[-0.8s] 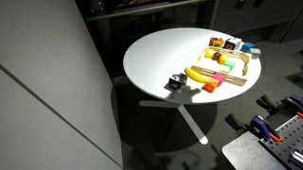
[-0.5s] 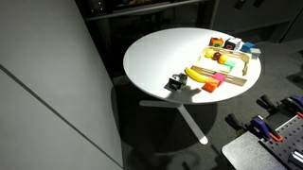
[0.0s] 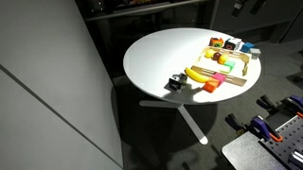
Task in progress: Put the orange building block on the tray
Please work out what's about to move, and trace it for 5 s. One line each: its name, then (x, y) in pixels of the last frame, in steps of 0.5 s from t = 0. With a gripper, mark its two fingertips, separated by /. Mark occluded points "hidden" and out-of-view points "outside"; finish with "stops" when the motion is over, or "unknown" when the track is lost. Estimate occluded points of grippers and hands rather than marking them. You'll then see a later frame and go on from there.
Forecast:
robot gripper: (234, 16)/(253, 13) (230, 31)/(248, 28) (229, 46)/(248, 43) (226, 58)/(246, 53) (220, 63)/(241, 59) (216, 65)/(236, 61) (216, 67)/(236, 63) (216, 70)/(236, 67) (213, 74)/(234, 72) (209, 75)/(229, 74) (205, 77)/(224, 76)

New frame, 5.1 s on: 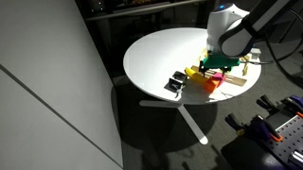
orange block: (211, 85) (211, 85) (211, 85) (211, 84) (210, 83) (209, 76) (213, 67) (219, 61) (218, 64) (217, 67) (217, 68)
robot gripper: (204, 77)/(223, 77) (202, 78)/(221, 79) (201, 80)/(220, 81) (203, 83)/(220, 84) (204, 81)/(217, 82) (205, 73)/(216, 74) (208, 63)/(220, 64) (214, 57)/(227, 58) (213, 56)/(229, 58) (211, 56)/(231, 57) (218, 58)/(238, 56)

